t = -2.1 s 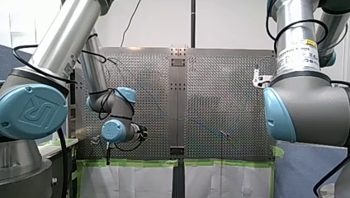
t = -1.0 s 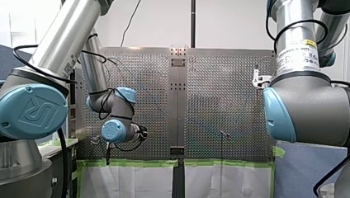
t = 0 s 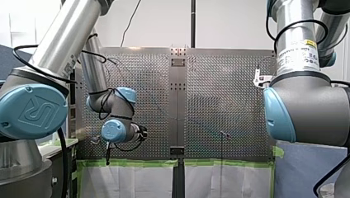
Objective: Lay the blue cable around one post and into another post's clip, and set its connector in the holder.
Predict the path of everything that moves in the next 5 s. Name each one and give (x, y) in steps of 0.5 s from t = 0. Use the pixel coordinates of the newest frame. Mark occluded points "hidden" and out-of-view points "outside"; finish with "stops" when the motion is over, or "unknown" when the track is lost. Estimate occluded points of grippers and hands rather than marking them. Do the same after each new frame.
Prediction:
robot's left gripper: (145, 134) (145, 134) (145, 134) (149, 132) (151, 127) (147, 126) (147, 126) (145, 126) (143, 127) (141, 128) (140, 129)
robot's right gripper: (263, 84) (268, 84) (277, 88) (271, 78) (260, 75) (249, 102) (239, 105) (226, 113) (214, 115) (200, 117) (197, 117)

